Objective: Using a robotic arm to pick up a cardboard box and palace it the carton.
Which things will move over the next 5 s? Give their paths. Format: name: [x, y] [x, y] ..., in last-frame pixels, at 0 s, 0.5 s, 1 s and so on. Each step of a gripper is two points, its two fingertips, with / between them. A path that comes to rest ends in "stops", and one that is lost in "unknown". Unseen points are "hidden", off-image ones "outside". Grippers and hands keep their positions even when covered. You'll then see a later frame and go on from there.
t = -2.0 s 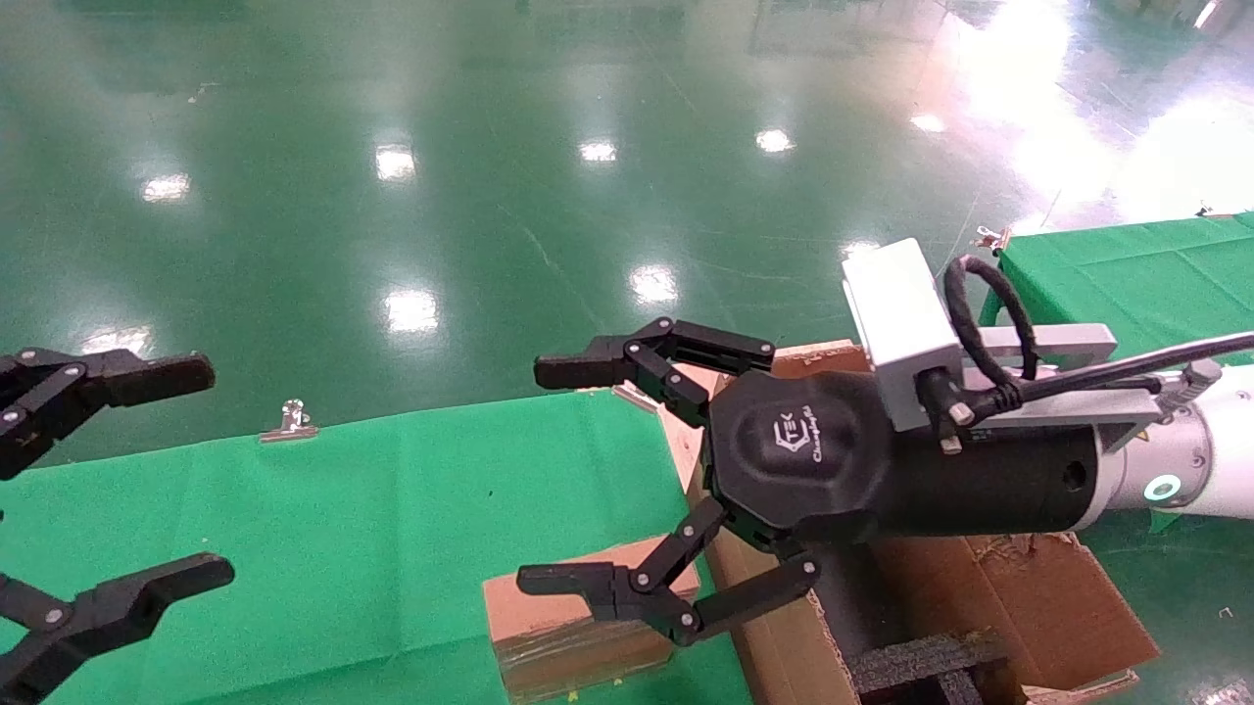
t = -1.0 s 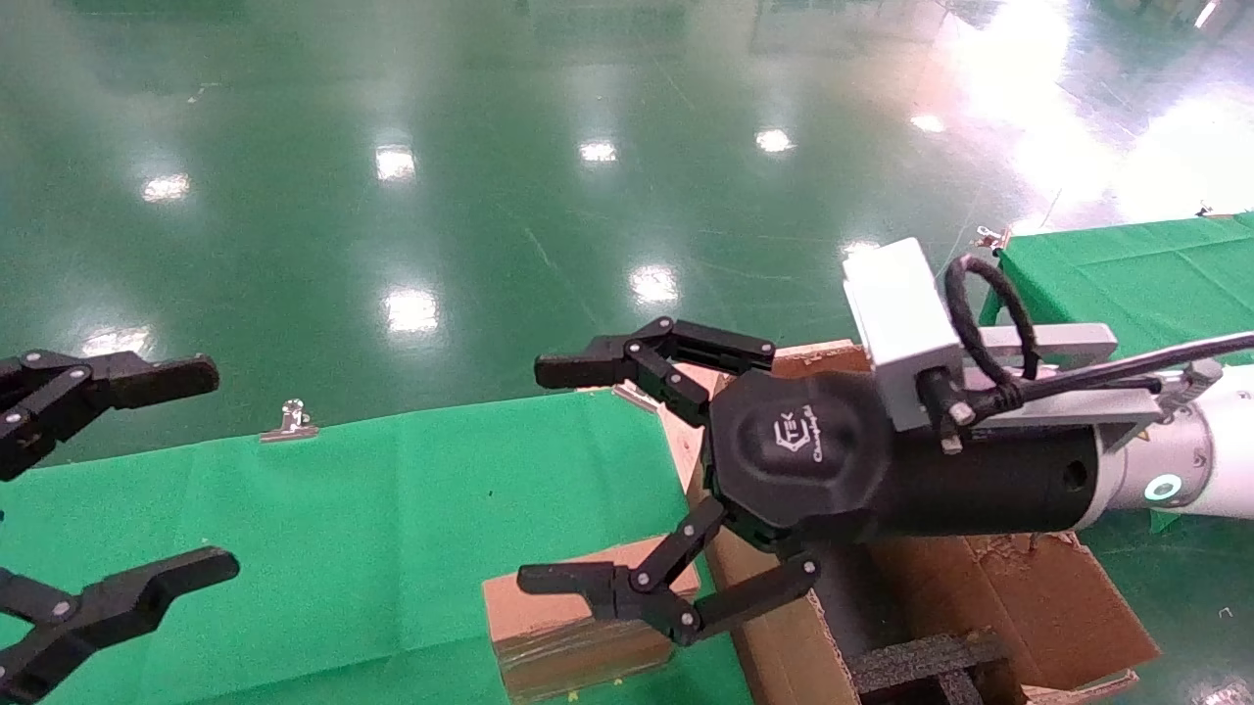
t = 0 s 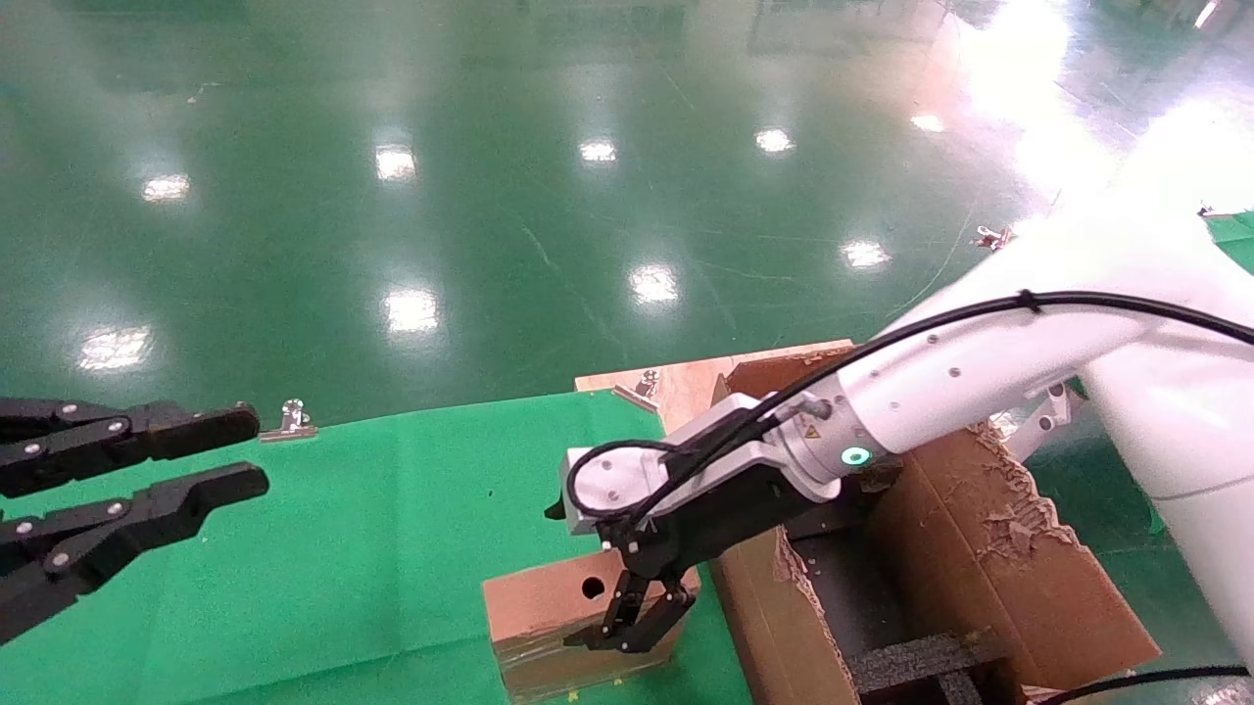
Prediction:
small brown cardboard box: [588, 619] [588, 619] [588, 619] [588, 619] [586, 603] [548, 477] [567, 370] [747, 339] [967, 398] [994, 425] [995, 443]
robot's left gripper: [98, 521]/[91, 458] [101, 495]/[99, 481] [101, 496]/[99, 479] [97, 524]/[90, 455] [74, 573]/[62, 425] [51, 603]/[38, 411] stops
robot's right gripper: [583, 635]/[564, 536] [613, 630]/[581, 540] [613, 637]/[580, 549] [604, 628]/[579, 561] [591, 606]/[580, 574] [568, 480]/[561, 460] [602, 355]/[595, 335] [812, 319]/[808, 301] [1002, 387]/[999, 372] [1013, 416]/[1013, 402] [1005, 413]/[1012, 406]

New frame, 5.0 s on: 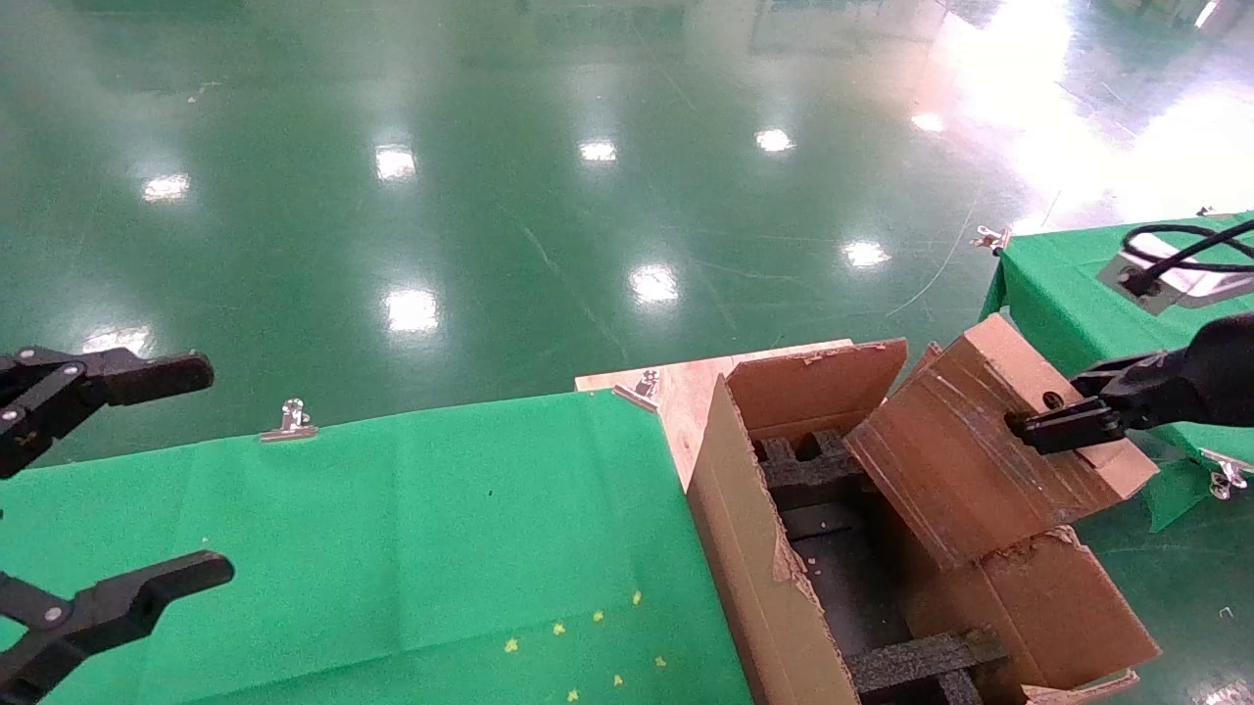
small brown cardboard box: [995, 443] [995, 431] [994, 455] [990, 484] [974, 499] [962, 513] [943, 525] [933, 535] [924, 544] stops
robot's right gripper: [1005, 413]/[1012, 406] [1012, 408]/[1020, 404] [1003, 441]/[1012, 438] [994, 458]/[1004, 456] [981, 475]/[991, 472] [963, 486]/[972, 484] [936, 502]/[945, 499] [920, 522]/[929, 519] [909, 540]/[916, 537] [904, 544]/[913, 541] [903, 537]/[921, 530]

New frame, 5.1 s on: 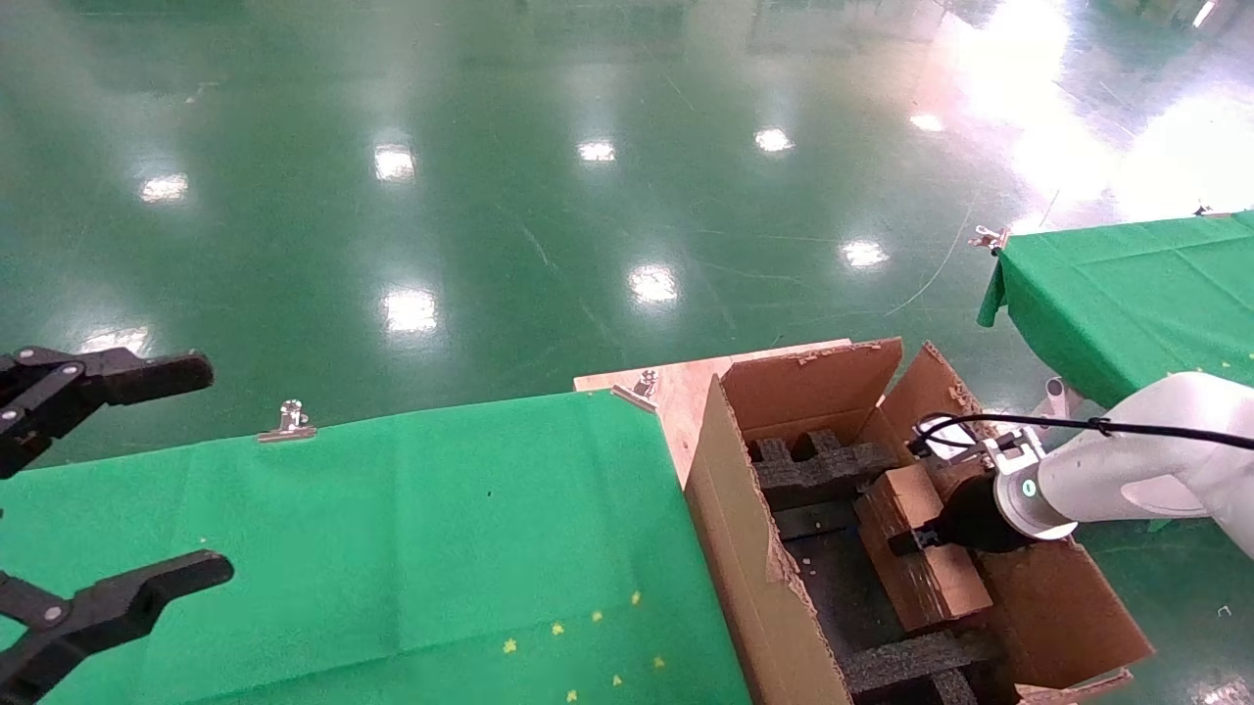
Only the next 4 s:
robot's right gripper: [903, 533]/[925, 525] [896, 476]/[940, 459] [804, 387]/[855, 361] [692, 368]/[738, 339] [656, 378]/[699, 343] [580, 414]/[617, 355] [529, 460]/[558, 366] [519, 515]/[536, 378] [540, 555]/[549, 389]

